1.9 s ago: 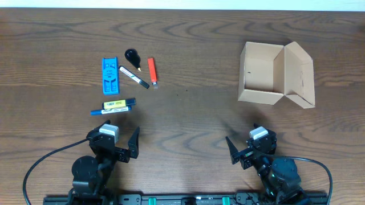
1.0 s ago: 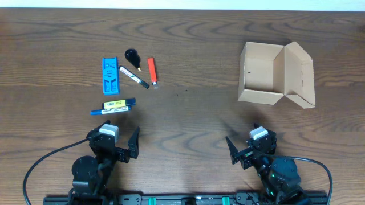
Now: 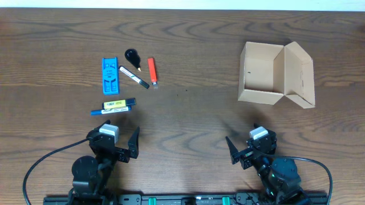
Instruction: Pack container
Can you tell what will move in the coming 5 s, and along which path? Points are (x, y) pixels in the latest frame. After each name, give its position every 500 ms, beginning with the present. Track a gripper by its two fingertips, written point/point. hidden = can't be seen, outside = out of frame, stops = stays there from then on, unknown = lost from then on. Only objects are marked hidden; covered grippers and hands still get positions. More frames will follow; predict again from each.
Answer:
open cardboard box: (277, 75) (277, 75) (277, 75) (276, 75) (275, 74) (255, 61) (217, 59) (199, 65) (197, 70) (197, 74) (198, 79)
robot's right gripper: (227, 138)/(254, 125) (226, 134)/(252, 124) (235, 118)/(263, 114) (236, 74)/(265, 72) (229, 73)/(249, 73) (232, 68)/(232, 68) (201, 88)/(201, 88) (199, 97)/(199, 97) (201, 99)/(201, 99) (202, 103)/(202, 103) (202, 116)/(201, 90)

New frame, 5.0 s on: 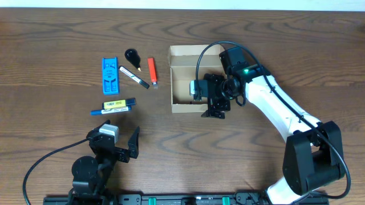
robot's left gripper: (111, 120)/(138, 128) (111, 120)/(138, 128) (111, 120)/(138, 128) (120, 122)/(145, 131) (128, 130)/(150, 139) (102, 93)/(132, 97) (87, 68)/(119, 71) (85, 68)/(116, 70) (92, 79)/(118, 82) (99, 80)/(123, 84) (103, 81)/(123, 85)
robot's right gripper: (202, 116)/(201, 90) (204, 112)/(219, 85) (217, 134)/(238, 112) (219, 138)/(241, 118) (219, 138)/(241, 118) (220, 138)/(243, 119) (229, 132)/(256, 115) (229, 128)/(256, 111) stops

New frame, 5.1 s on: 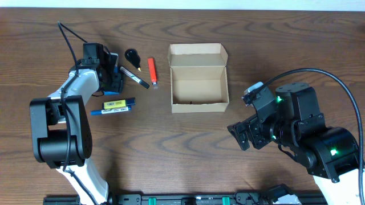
blue rectangular eraser: (111, 76) (109, 78) (126, 42) (190, 72) (201, 92) (201, 92) (199, 94) (196, 96) stops
robot's left gripper: (105, 82)/(120, 84) (101, 84)/(113, 85) (122, 52)/(135, 60) (183, 75)/(187, 89) (190, 87)/(190, 101) (191, 84)/(191, 98) (189, 87)/(189, 100) (190, 86)/(189, 102) (191, 75)/(192, 96) (143, 38)/(164, 55) (130, 53)/(152, 58)

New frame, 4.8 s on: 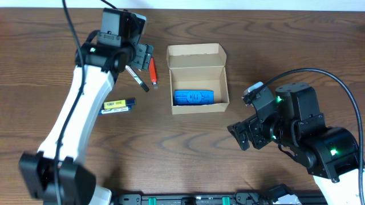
small red stapler: (153, 72) (153, 72) (153, 72) (153, 72) (153, 73) (152, 73) (152, 73) (157, 65) (161, 58) hidden hidden
robot's left gripper: (125, 46)/(149, 54) (135, 62)/(156, 65) (145, 68)/(162, 69) (146, 71)/(160, 70) (146, 71)/(159, 70) (146, 70)/(159, 70) (149, 71)/(155, 71) (146, 62)/(150, 62) (173, 64)/(176, 67) (199, 86)/(199, 90) (192, 82)/(191, 86)

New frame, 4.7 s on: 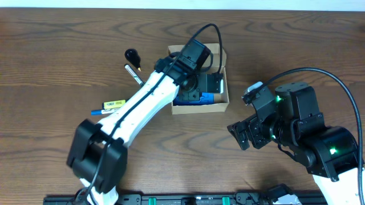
robot's left gripper: (196, 84)/(196, 89) (190, 82)/(190, 86) (187, 77)/(187, 81) (189, 75)/(189, 79) (188, 70)/(189, 83) (183, 62)/(188, 77) (123, 59)/(140, 65) (99, 83)/(115, 80) (114, 104)/(128, 95) (113, 111)/(126, 95) (113, 103)/(127, 82)

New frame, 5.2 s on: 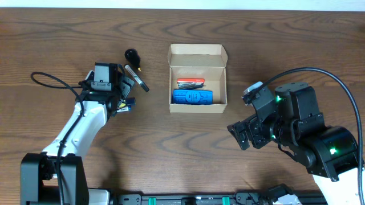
robot's left gripper: (114, 102)/(127, 81) (113, 113)/(121, 88) (119, 111)/(126, 87) (118, 107)/(124, 83) (117, 106)/(123, 83) (117, 109)/(122, 86) (116, 115)/(122, 92) (116, 115)/(122, 94) (121, 113)/(125, 99) (122, 110)/(124, 104) (121, 111)/(122, 109)

